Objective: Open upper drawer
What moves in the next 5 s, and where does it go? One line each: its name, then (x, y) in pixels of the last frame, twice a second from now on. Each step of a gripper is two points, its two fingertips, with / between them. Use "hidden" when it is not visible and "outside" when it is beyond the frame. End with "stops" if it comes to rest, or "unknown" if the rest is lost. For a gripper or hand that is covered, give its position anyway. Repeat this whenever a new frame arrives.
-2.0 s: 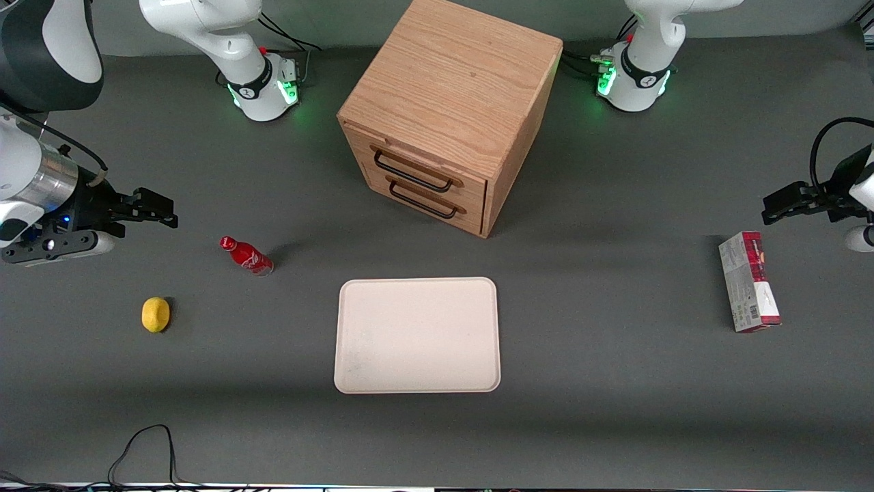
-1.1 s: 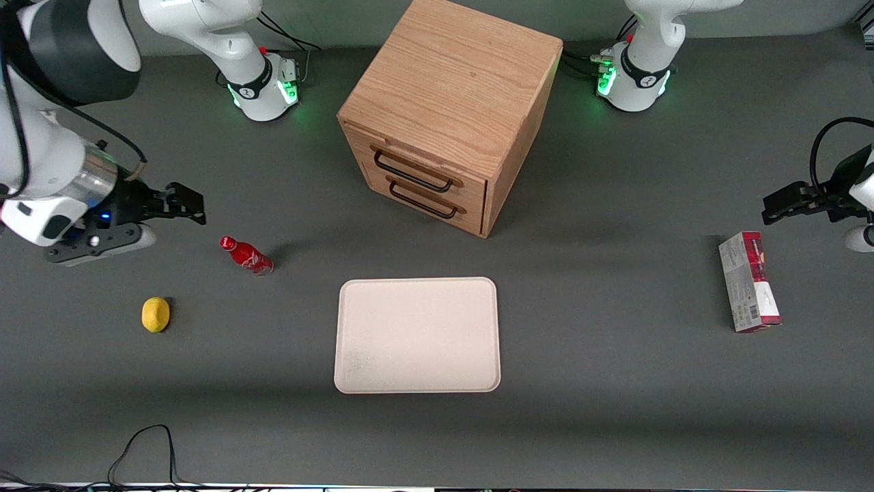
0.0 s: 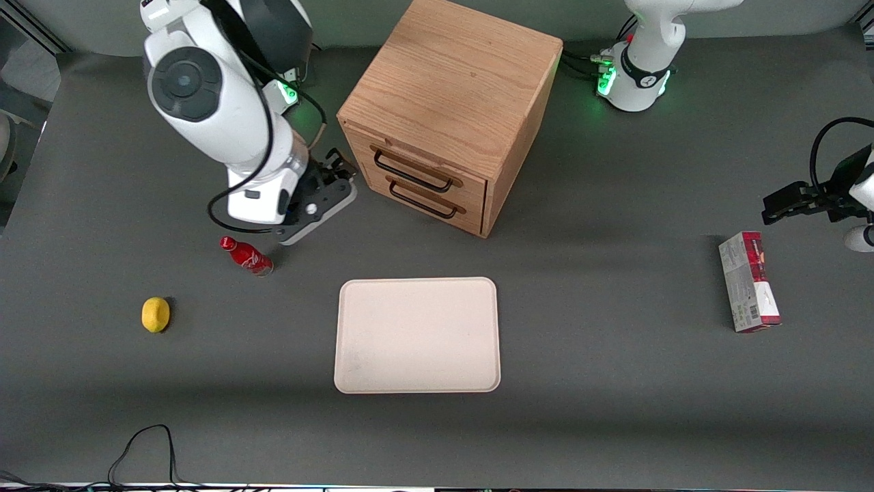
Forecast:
wooden upper drawer with black handle: (441, 122) (441, 122) (441, 122) (441, 122) (441, 122) (440, 123) (438, 126) (435, 132) (429, 144) (427, 148) (422, 157)
gripper: (307, 219)/(348, 189) (348, 215)/(379, 179) (374, 211)/(398, 172) (386, 210)/(408, 171) (389, 206)/(409, 168) (390, 207)/(410, 169) (391, 215)/(410, 178) (383, 229)/(404, 192) (373, 237)/(395, 201) (372, 240)/(393, 203) (362, 252)/(383, 215)

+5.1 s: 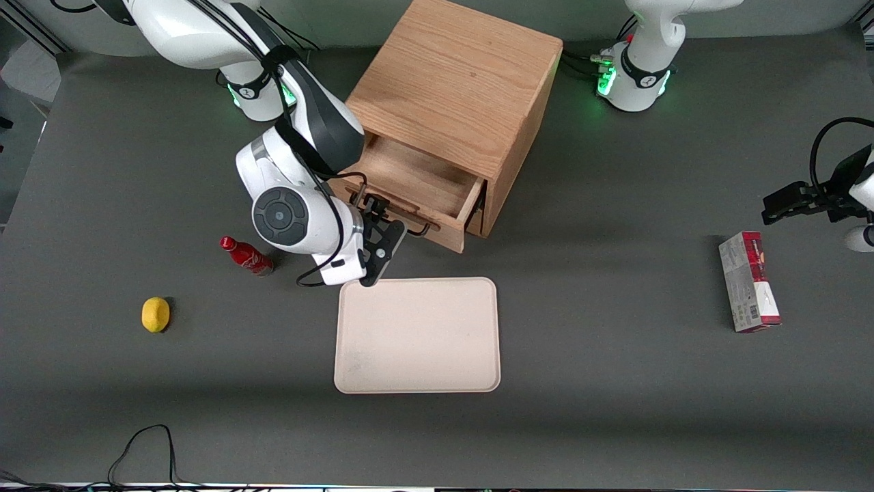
wooden upper drawer with black handle: (421, 160) (417, 167) (412, 176) (407, 185) (402, 193) (399, 200) (397, 204) (391, 213) stops
gripper: (362, 253)/(383, 216) (360, 264)/(382, 227) (353, 275)/(376, 238) (345, 288)/(370, 252) (343, 293)/(368, 257) (338, 303)/(363, 267) (337, 306)/(363, 270) (327, 319)/(355, 284) (327, 320)/(355, 284) (318, 326)/(348, 290) (293, 326)/(324, 289)

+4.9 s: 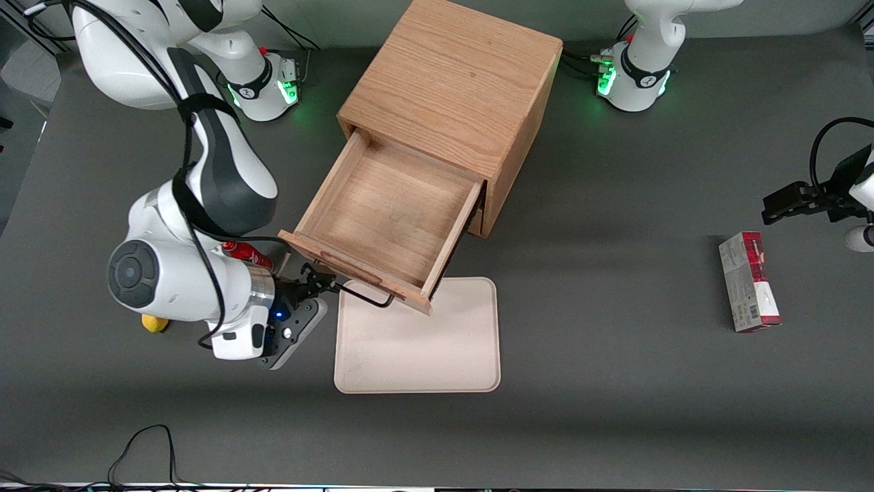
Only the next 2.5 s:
gripper: (304, 327)/(335, 291) (247, 299)/(281, 262) (172, 237)/(213, 209) (115, 209)/(160, 190) (109, 194)/(157, 178) (113, 190)/(161, 174)

